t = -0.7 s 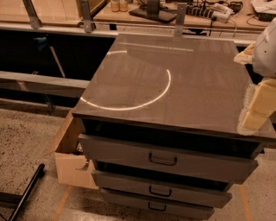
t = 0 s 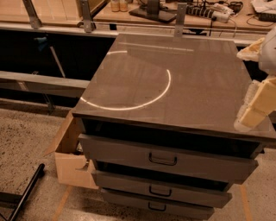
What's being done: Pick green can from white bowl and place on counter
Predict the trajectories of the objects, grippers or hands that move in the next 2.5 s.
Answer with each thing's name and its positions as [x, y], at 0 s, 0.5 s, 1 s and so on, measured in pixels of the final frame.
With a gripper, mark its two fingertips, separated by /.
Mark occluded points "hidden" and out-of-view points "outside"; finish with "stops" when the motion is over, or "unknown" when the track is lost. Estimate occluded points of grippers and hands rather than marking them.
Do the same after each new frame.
robot gripper: [240, 127]/[239, 55] [245, 123]/[258, 54] [244, 114]/[263, 54] [237, 102]/[250, 63] [234, 97]/[245, 65] [232, 96]/[243, 65]

